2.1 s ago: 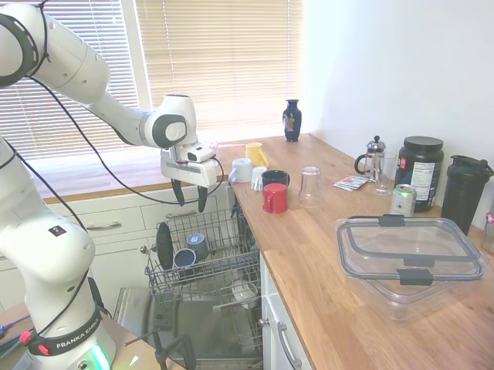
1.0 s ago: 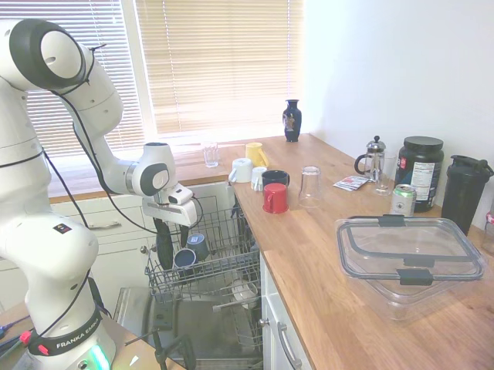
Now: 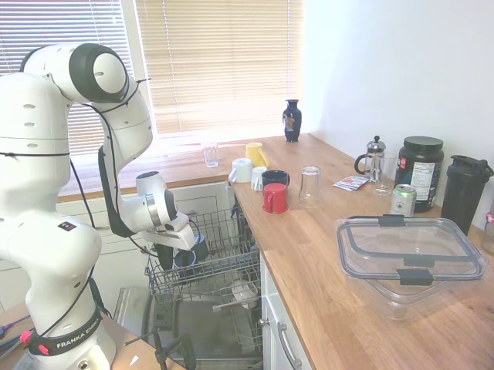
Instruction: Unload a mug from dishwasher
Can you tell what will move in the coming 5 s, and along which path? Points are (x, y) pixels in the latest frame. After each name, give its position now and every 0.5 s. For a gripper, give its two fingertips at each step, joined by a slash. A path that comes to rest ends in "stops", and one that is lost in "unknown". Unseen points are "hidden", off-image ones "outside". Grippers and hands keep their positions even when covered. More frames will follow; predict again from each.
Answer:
gripper: (185, 265)/(167, 260) (182, 264)/(163, 261) (186, 261)/(166, 262) (188, 256)/(168, 258) (184, 263)/(163, 266) (188, 270)/(167, 272) (194, 275)/(174, 276) (196, 273)/(176, 274) (190, 273)/(178, 272) (185, 274)/(180, 274) (184, 272)/(182, 272)

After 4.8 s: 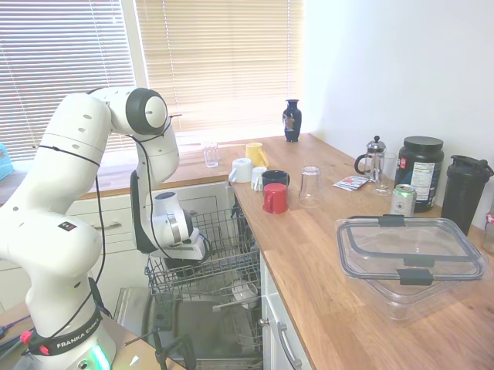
dark blue mug with white rim: (186, 264) (188, 260) (190, 255) (195, 247) (202, 236) (209, 223) (215, 211) (220, 198) (228, 193) (237, 192) (245, 197)
gripper: (183, 273)/(181, 273) (186, 270)/(184, 270) (186, 264)/(184, 264) (191, 256)/(189, 255) (196, 245)/(194, 245) (203, 230)/(200, 230) (207, 218)/(205, 217) (211, 203)/(208, 203) (219, 198)/(216, 198) (225, 194)/(223, 193) (231, 198)/(229, 197)

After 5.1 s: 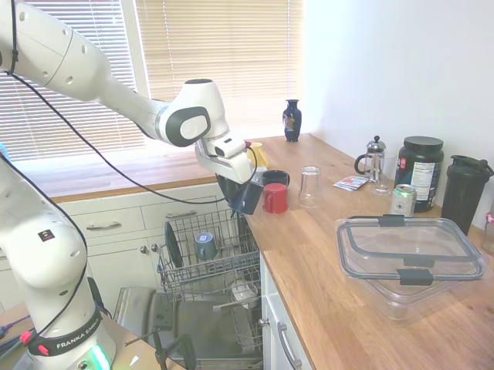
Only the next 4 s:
dark blue mug with white rim: (247, 198) (255, 209) (264, 213) (271, 213) (274, 214) (278, 213) stops
gripper: (233, 199)/(231, 198) (241, 213)/(239, 212) (250, 216)/(248, 215) (262, 215)/(260, 214) (263, 223)/(260, 221) (270, 221)/(268, 220) (270, 222)/(268, 221) (272, 211)/(264, 207) unknown

